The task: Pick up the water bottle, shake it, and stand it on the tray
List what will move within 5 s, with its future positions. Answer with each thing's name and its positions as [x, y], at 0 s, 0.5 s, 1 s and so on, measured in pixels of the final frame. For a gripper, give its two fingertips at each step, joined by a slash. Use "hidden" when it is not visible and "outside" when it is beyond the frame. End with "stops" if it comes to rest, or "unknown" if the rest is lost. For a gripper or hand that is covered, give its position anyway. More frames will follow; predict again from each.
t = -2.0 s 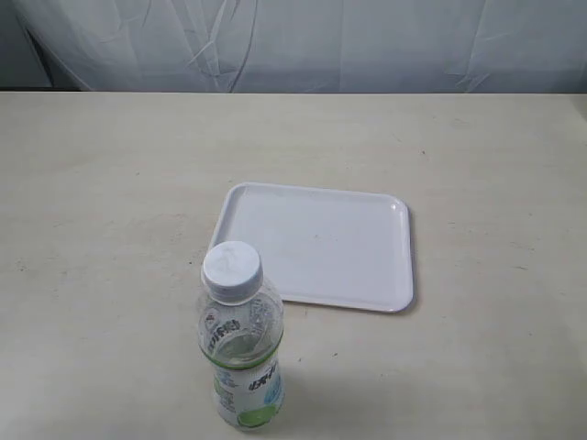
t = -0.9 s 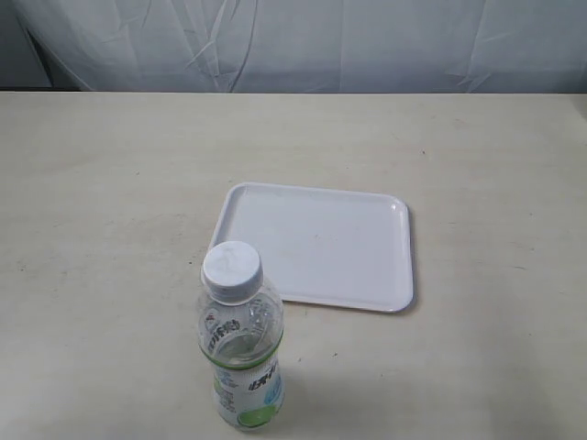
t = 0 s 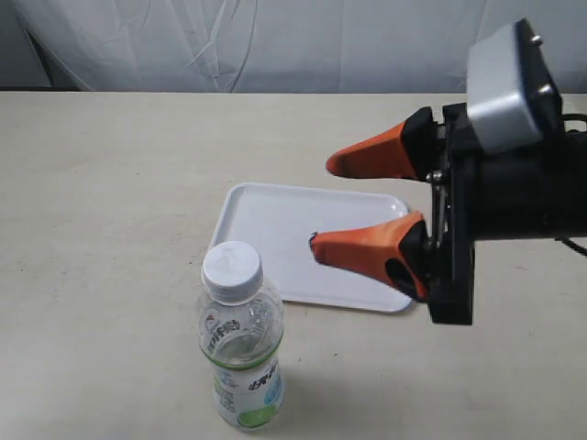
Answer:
clear water bottle with white cap: [241, 337] [241, 337] [241, 337] [237, 337] [231, 333] [231, 301] [273, 99] [314, 54] [346, 145] [361, 140] [367, 147]
black gripper with orange fingers: [312, 245]/[328, 165] [244, 322]/[260, 230] [212, 344]/[235, 256] [200, 344]/[228, 267] [189, 336]/[217, 265] [179, 327]/[207, 260] outside outside [299, 118]/[350, 99] [318, 120]/[367, 100] [331, 123]/[376, 103]

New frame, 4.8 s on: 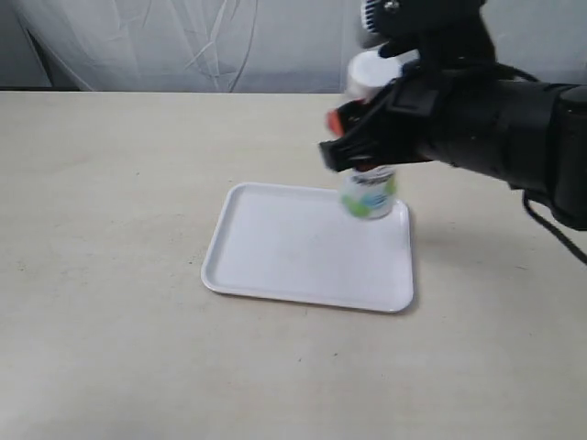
clear water bottle with white cap: [371, 137] [361, 169] [353, 195] [344, 193] [331, 187] [323, 188] [329, 185] stops
black gripper with orange fingers: [330, 121]/[378, 101] [331, 127]/[373, 109] [321, 130]/[363, 111] [305, 119]/[349, 98] [294, 112]/[336, 94] [282, 119]/[331, 103] [283, 104]/[349, 86] [319, 47]/[358, 38] [360, 93]/[384, 81] [376, 106]/[399, 95] outside

